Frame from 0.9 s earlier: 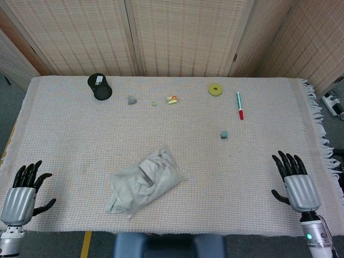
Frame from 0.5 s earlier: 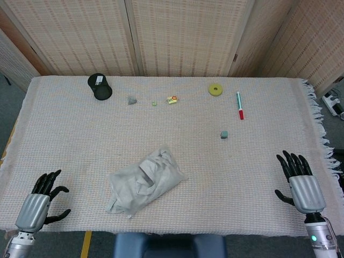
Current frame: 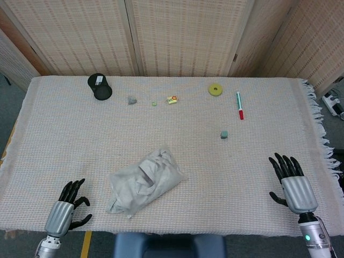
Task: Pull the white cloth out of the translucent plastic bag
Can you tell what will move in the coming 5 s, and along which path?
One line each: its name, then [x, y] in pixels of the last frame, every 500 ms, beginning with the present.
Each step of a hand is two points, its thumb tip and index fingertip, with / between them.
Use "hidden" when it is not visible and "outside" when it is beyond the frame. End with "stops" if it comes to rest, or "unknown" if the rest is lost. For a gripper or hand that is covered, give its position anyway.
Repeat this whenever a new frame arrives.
left robot hand: [91, 215]/[89, 205] [103, 215]/[101, 205] [110, 213]/[108, 203] [115, 211]/[114, 206] [114, 212]/[112, 209] [112, 211]/[110, 207] [111, 209]/[109, 206] [109, 207]/[106, 205] [106, 205]/[104, 203] [105, 204]/[102, 202] [102, 202]/[100, 200]
right robot hand: [270, 192]/[269, 157] [269, 194]/[268, 159] [268, 194]/[267, 159] [268, 194]/[267, 159] [262, 196]/[259, 161] [221, 189]/[219, 179] [204, 184]/[203, 177] [192, 180]/[192, 175] [186, 179]/[185, 172] [182, 180]/[182, 173] [181, 180]/[183, 176]

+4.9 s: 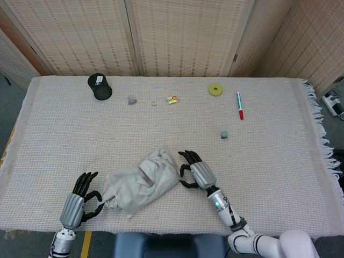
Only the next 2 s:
white cloth: [142, 182] [139, 183] [121, 184] [97, 184] [94, 183]
translucent plastic bag: [145, 181] [151, 179] [164, 170] [188, 160] [201, 161]
left robot hand: [104, 203]/[101, 201] [97, 199]/[94, 197] [74, 191]/[71, 189] [50, 184]/[43, 170] [55, 190]/[42, 155]
right robot hand: [180, 181]/[182, 176] [185, 176]/[188, 174] [199, 168]/[202, 166] [223, 161]/[226, 160] [236, 163]/[239, 162]

